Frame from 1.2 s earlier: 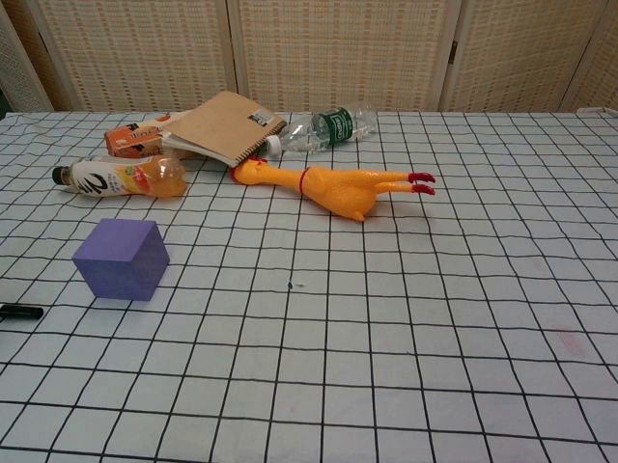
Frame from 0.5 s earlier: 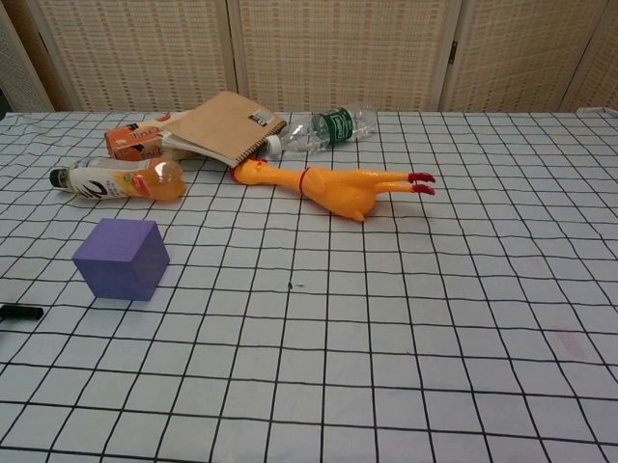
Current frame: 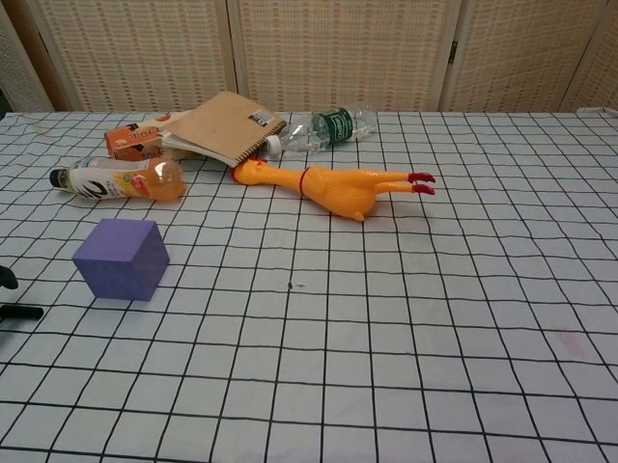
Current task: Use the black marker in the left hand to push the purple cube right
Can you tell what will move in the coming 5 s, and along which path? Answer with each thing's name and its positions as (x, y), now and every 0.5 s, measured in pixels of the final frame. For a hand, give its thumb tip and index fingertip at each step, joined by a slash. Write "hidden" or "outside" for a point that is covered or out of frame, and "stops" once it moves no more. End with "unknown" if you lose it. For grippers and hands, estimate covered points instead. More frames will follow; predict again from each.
purple cube: (122, 258) (122, 258) (122, 258) (122, 258) (122, 259) (143, 260) (190, 263) (240, 265) (297, 276) (347, 284) (385, 288)
black and teal marker: (8, 311) (8, 311) (7, 309) (6, 268) (18, 248) (53, 247) (104, 246) (157, 242) (217, 252) (266, 269) (304, 280)
left robot hand: (0, 323)/(15, 287) (0, 316)/(1, 298) (0, 314)/(0, 293) (0, 277)/(0, 255) (20, 257)/(26, 237) (60, 255)/(72, 238) (108, 254)/(120, 237) (160, 252)/(173, 235) (213, 261)/(227, 244) (257, 277)/(271, 261) (291, 286)/(306, 271)

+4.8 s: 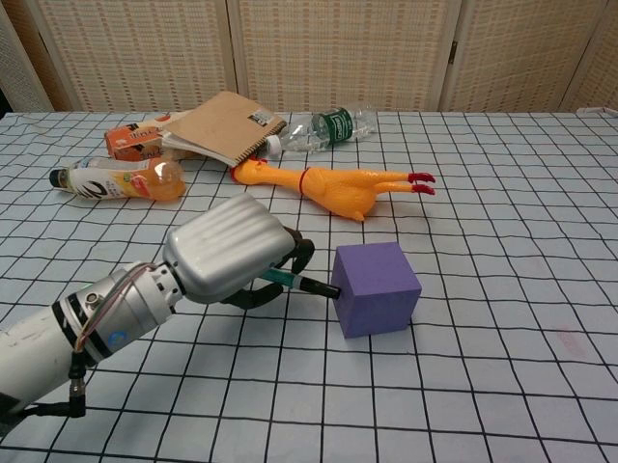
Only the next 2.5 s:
purple cube: (375, 289) (400, 287) (406, 283) stops
black and teal marker: (294, 281) (321, 279) (307, 263) (121, 268) (62, 286) (59, 280)
left robot hand: (281, 287)/(295, 272) (306, 285)/(322, 269) (295, 270)/(308, 255) (116, 277)/(130, 261) (58, 293)/(72, 279) (41, 286)/(89, 251)

